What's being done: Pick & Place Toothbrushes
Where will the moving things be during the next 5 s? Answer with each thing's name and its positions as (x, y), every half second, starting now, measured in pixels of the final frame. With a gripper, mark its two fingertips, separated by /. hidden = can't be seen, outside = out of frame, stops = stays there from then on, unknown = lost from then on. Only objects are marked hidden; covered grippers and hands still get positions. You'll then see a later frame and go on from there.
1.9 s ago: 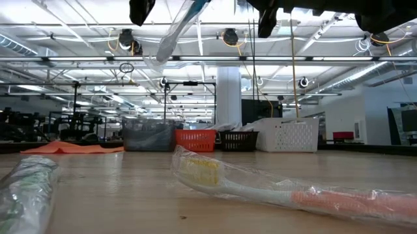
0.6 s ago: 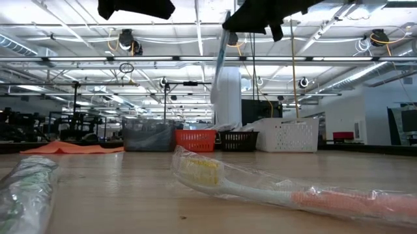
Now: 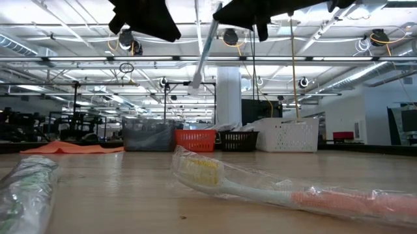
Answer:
blue toothbrush in clear wrapper: (207, 48) (202, 41) (202, 41) (197, 42) (183, 46) (166, 71) (160, 86) (147, 106) hidden hidden hidden
robot's left gripper: (176, 40)/(181, 37) (185, 41)/(197, 34) (196, 65)/(210, 59) (204, 65)/(204, 65) (181, 67)/(181, 67) (163, 89)/(163, 89) (158, 101)/(158, 101) (142, 122)/(142, 122) (142, 123)/(144, 123) (139, 120)/(148, 121) (146, 99)/(150, 92)
robot's right gripper: (216, 20)/(216, 21) (214, 11)/(214, 12) (213, 7)/(214, 8) (214, 13)/(214, 15) (216, 26)/(220, 34) (219, 9)/(221, 21) (210, 13)/(212, 26) (208, 9)/(211, 22) (208, 9)/(211, 22) (210, 14)/(212, 27) (211, 17)/(214, 30)

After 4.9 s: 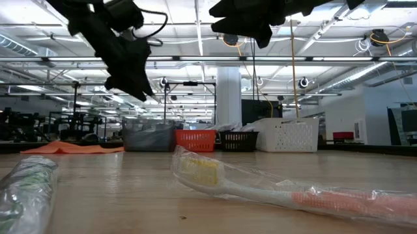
green toothbrush in clear wrapper: (26, 194) (27, 194) (27, 194) (45, 191) (136, 175) (155, 170) (182, 64) (186, 37) (185, 23) (183, 9) (180, 4)
orange toothbrush in clear wrapper: (298, 192) (298, 192) (298, 192) (304, 191) (330, 185) (371, 181) stops
robot's left gripper: (147, 101)/(153, 97) (113, 90)/(100, 77) (54, 123)/outside (61, 163)/(4, 167) (59, 169)/(38, 173) (56, 169)/(55, 169) (131, 71)/(131, 71) (139, 44)/(139, 44) (137, 37)/(137, 37) (149, 18)/(149, 18) (165, 7)/(165, 7)
robot's right gripper: (212, 17)/(214, 30) (212, 17)/(214, 30) (212, 17)/(214, 30) (212, 18)/(214, 30) (212, 18)/(214, 31) (212, 20)/(214, 32) (212, 20)/(214, 32) (212, 18)/(214, 30) (211, 16)/(213, 28) outside/(207, 10) outside

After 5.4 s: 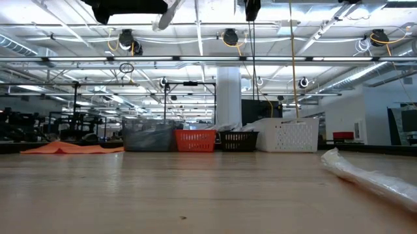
green toothbrush in clear wrapper: (177, 4) (192, 8) (250, 25) (270, 73) (289, 92) (292, 103) hidden hidden hidden hidden hidden
robot's left gripper: (167, 6)/(167, 6) (164, 11)/(168, 4) (160, 6)/outside (156, 17)/(157, 1) (162, 24)/(165, 10) (163, 26)/(166, 12) (162, 29)/(165, 15) (161, 30)/(165, 16) (160, 33)/(163, 20) stops
robot's right gripper: outside outside (253, 23)/(253, 23) (274, 64)/(274, 64) (295, 88)/(295, 88) (299, 100)/(299, 100) (294, 103)/(299, 102) (289, 103)/(298, 101) (281, 97)/(287, 101) (326, 87)/(325, 97) (340, 134)/(337, 139)

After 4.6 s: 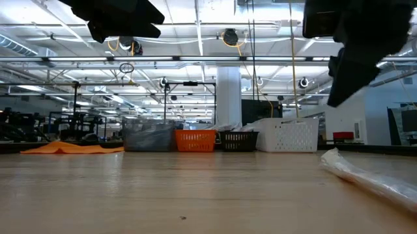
orange toothbrush in clear wrapper: (371, 181) (371, 181) (362, 179) (356, 179) (350, 179) (347, 177) (337, 163) (325, 131) (273, 56) (226, 3) (225, 3)
robot's left gripper: (160, 33)/(163, 20) (159, 36)/(161, 23) (159, 36)/(161, 23) (158, 37)/(161, 24) (158, 36)/(161, 24) (159, 36)/(161, 23) (159, 36)/(161, 23) (159, 35)/(162, 22) (165, 19)/(169, 1) outside outside
robot's right gripper: (335, 94)/(332, 105) (341, 142)/(339, 147) (329, 161)/(329, 164) (302, 153)/(304, 161) (299, 151)/(302, 160) (293, 170)/(297, 177) (293, 176)/(294, 177) (266, 127)/(266, 127) outside outside outside

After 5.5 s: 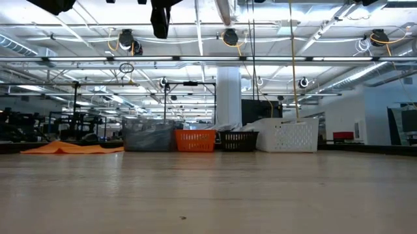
orange toothbrush in clear wrapper: (223, 4) (205, 8) (206, 29) (224, 48) (240, 73) (242, 93) (237, 103) (235, 108) (236, 117) (238, 128) (238, 128)
robot's left gripper: outside outside (211, 30)/(211, 30) (223, 54)/(223, 54) (246, 80)/(247, 80) (240, 96)/(240, 95) (237, 108)/(237, 108) (236, 115)/(236, 115) (234, 117)/(237, 116) (232, 117)/(239, 115) (224, 93)/(230, 90)
robot's right gripper: outside outside outside outside/(266, 11) (285, 14)/(279, 27) (292, 9)/(285, 22) (294, 16)/(286, 28) (296, 17)/(288, 30) (295, 15)/(287, 28) (295, 15)/(287, 28) (289, 3)/(283, 15)

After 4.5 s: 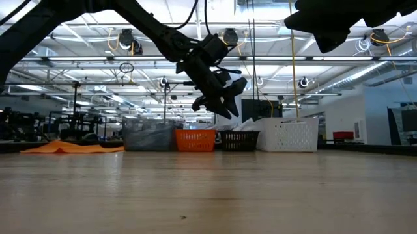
robot's left gripper: (232, 117)/(239, 115) (224, 93)/(230, 90) (172, 60)/(174, 55) (115, 73)/(114, 68) (101, 79)/(98, 73) (97, 84)/(93, 80) stops
robot's right gripper: (295, 15)/(287, 28) (289, 3)/(283, 15) (309, 2)/(304, 11) (327, 24)/(323, 31) (334, 24)/(329, 29) (334, 25)/(330, 31) (334, 36)/(330, 43) (324, 56)/(325, 61) (325, 71)/(322, 76) stops

